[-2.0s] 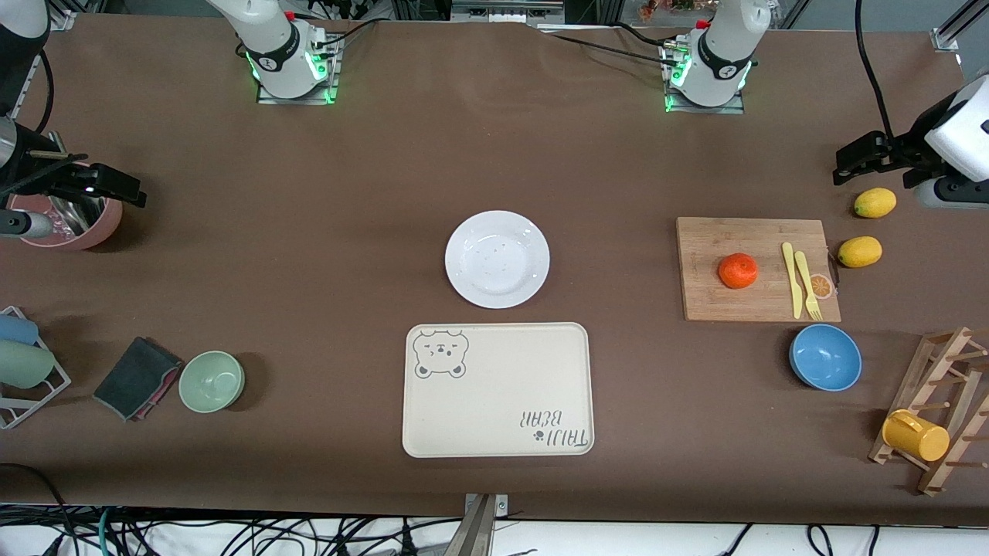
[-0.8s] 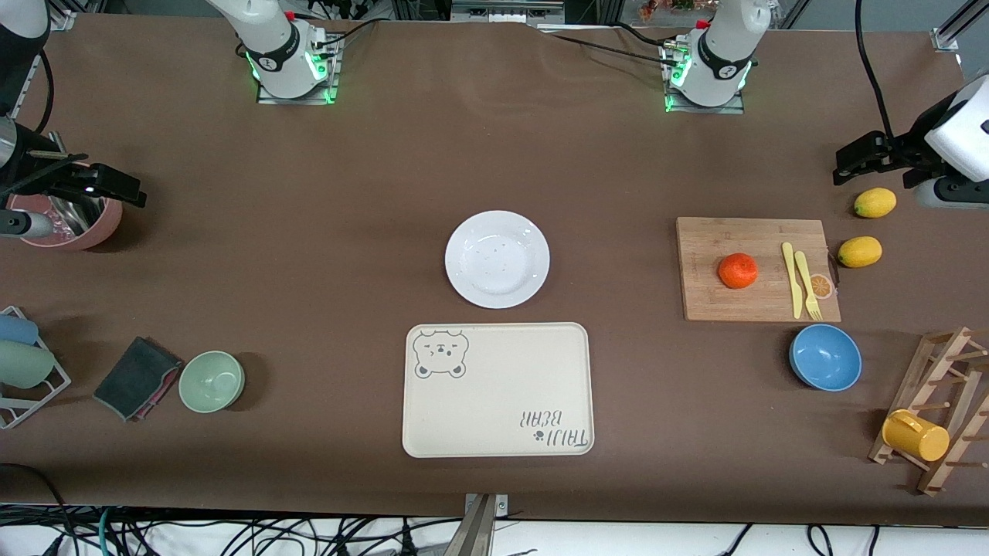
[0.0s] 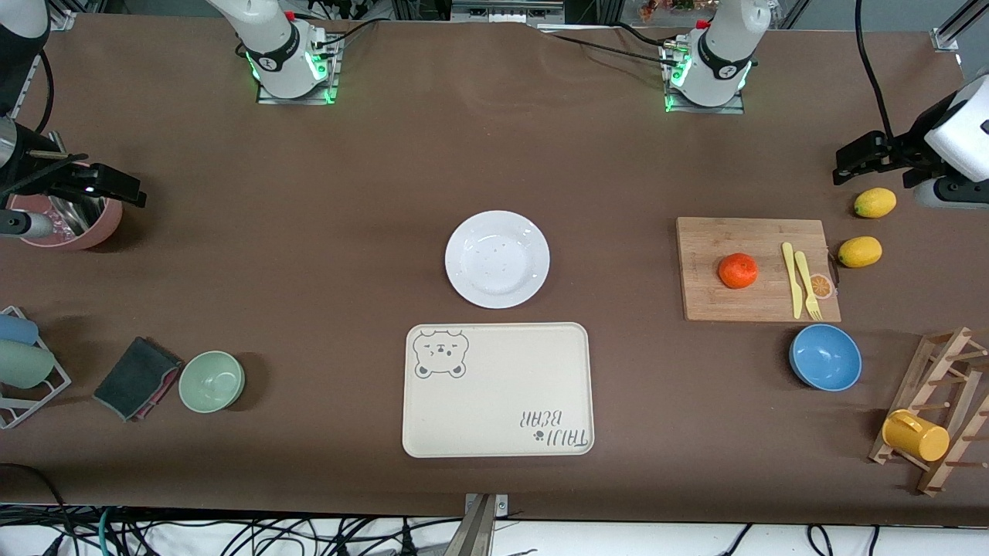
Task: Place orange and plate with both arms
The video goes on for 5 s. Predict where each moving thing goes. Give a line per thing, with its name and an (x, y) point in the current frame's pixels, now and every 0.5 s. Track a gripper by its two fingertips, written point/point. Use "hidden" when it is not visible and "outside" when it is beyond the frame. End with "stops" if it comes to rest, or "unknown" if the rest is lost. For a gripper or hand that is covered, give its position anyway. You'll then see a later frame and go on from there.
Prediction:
robot's left gripper: (838, 178)/(903, 180) (837, 177)/(902, 180) (825, 178)/(888, 182) (827, 184)/(890, 188) (829, 188)/(892, 192) (822, 190)/(883, 193) (824, 189)/(881, 189) (790, 226)/(842, 226) (760, 251)/(805, 250) (742, 256)/(784, 256) (728, 267)/(768, 265)

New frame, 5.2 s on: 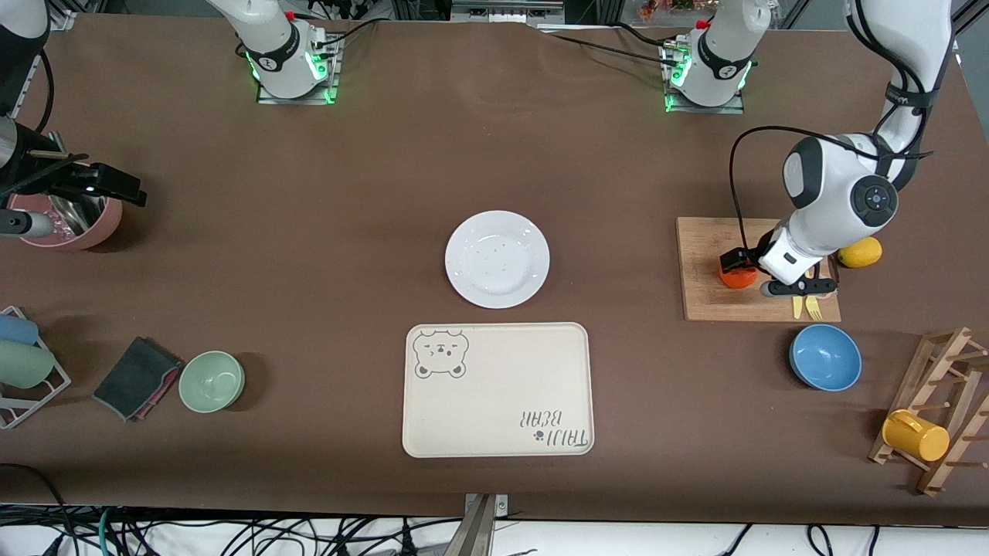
orange: (739, 270) (739, 270) (738, 270) (721, 270) (648, 258) (582, 251) (531, 252) (515, 255) (506, 256) stops
robot's left gripper: (725, 269)/(765, 268) (720, 273)/(758, 271) (721, 274)/(752, 272) (704, 270)/(736, 271) (629, 256)/(661, 258) (561, 248)/(592, 248) (514, 253)/(546, 253) (495, 252)/(526, 250) (491, 256)/(521, 252) stops

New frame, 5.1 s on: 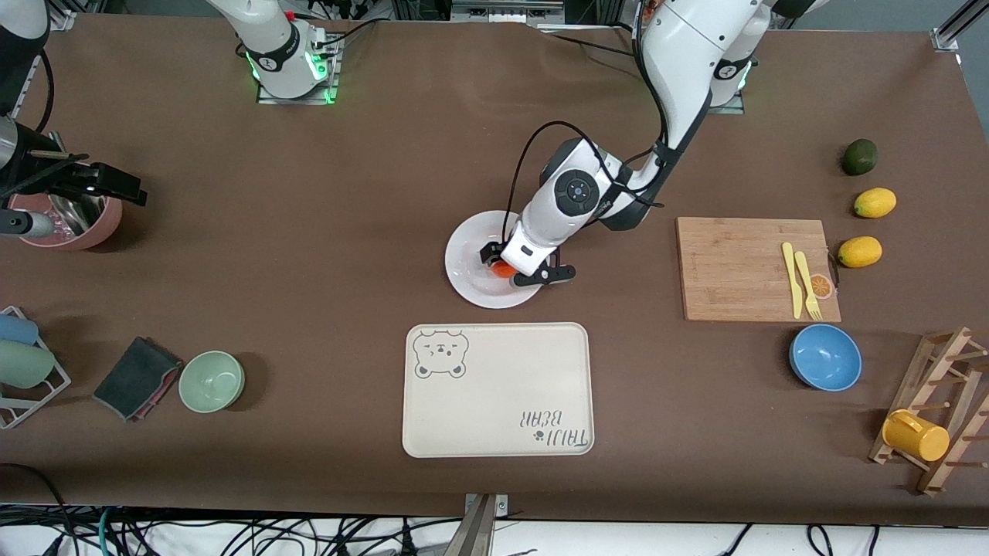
robot's left gripper: (490, 261)/(527, 256) (507, 275)/(545, 267) (591, 287)/(630, 270) (681, 256)/(728, 244) (783, 186)/(840, 177) (807, 183)/(865, 178) (808, 204)/(866, 198) (823, 191)/(883, 185) (839, 185)/(903, 179) (836, 194)/(899, 189) (834, 183)/(896, 178)
robot's right gripper: (83, 196)/(141, 200) (83, 196)/(141, 200) (91, 197)/(149, 200) (199, 218)/(250, 212) (275, 237)/(316, 231) (335, 242)/(369, 239) (380, 240)/(408, 238) (408, 246)/(430, 243) (429, 251)/(452, 248) (432, 257)/(455, 254) (436, 262)/(457, 259)

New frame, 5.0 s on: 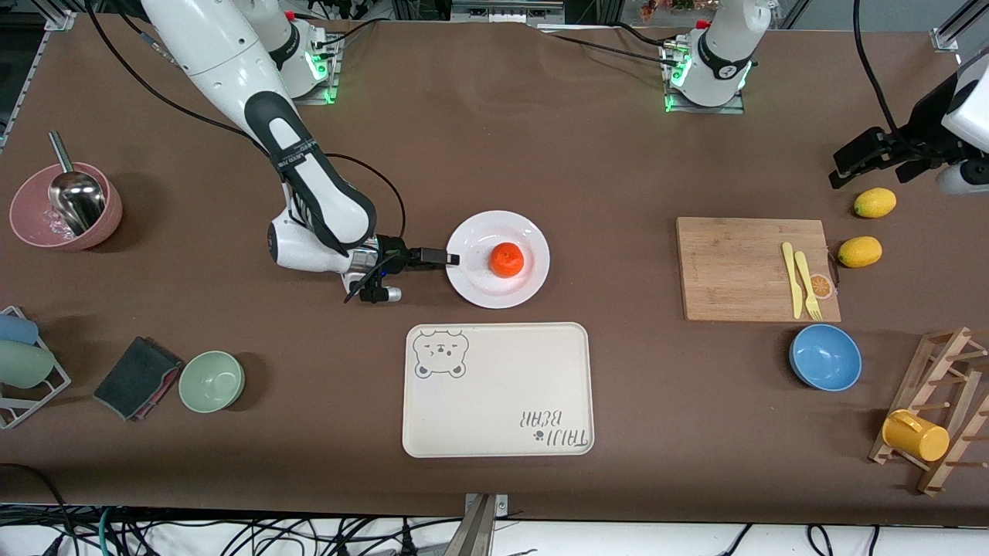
orange: (507, 259) (508, 259) (515, 263) (522, 276) (524, 292) (523, 334) (507, 390) (496, 406) stops
white plate: (498, 259) (499, 259) (504, 260) (506, 265) (508, 281) (508, 320) (494, 374) (485, 390) stops
robot's right gripper: (436, 262)/(458, 260) (449, 262)/(465, 259) (459, 262)/(460, 261) (460, 265)/(461, 264) (461, 276)/(462, 276) (460, 306)/(460, 306) (449, 359)/(450, 360) (440, 373)/(440, 373) (442, 371)/(442, 372) stops

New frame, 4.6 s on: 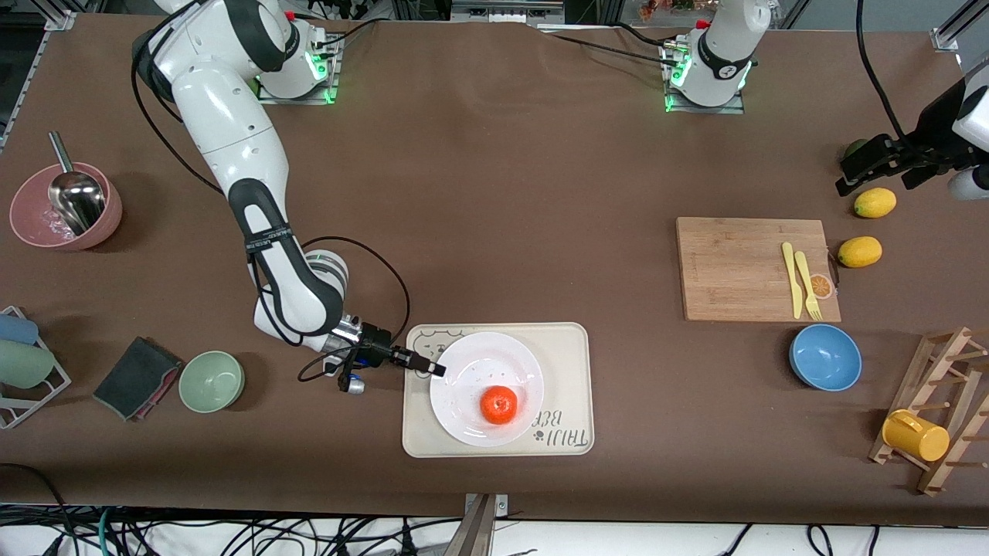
robot's right gripper: (443, 371)/(445, 371) (439, 371)/(450, 374) (434, 371)/(448, 373) (432, 369)/(449, 369) (431, 366)/(451, 364) (429, 361)/(455, 358) (424, 357)/(453, 351) (415, 347)/(448, 337) (381, 333)/(419, 321) (281, 313)/(324, 306) (206, 283)/(256, 280)

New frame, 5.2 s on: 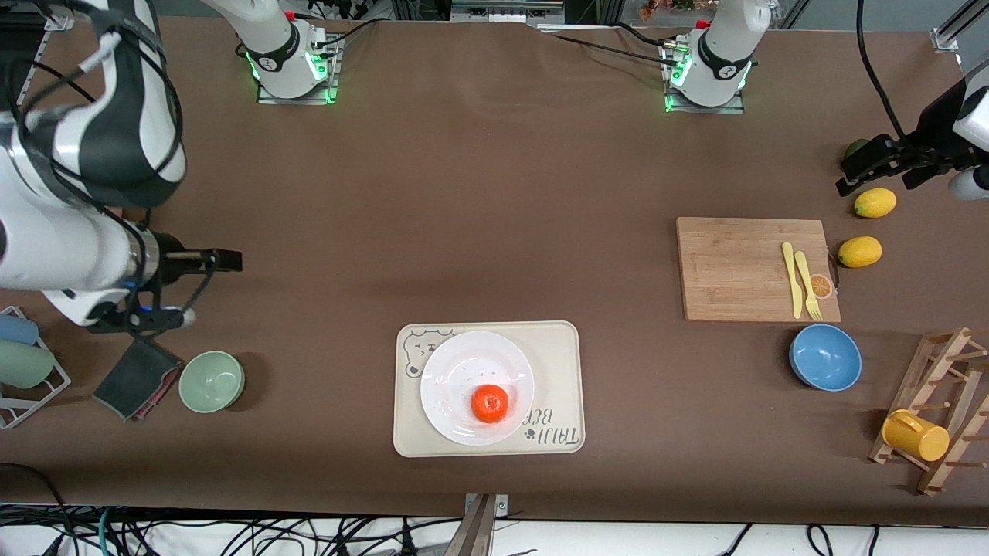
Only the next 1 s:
robot's right gripper: (183, 267)/(236, 264) (107, 194)/(165, 194) (68, 168)/(129, 171)

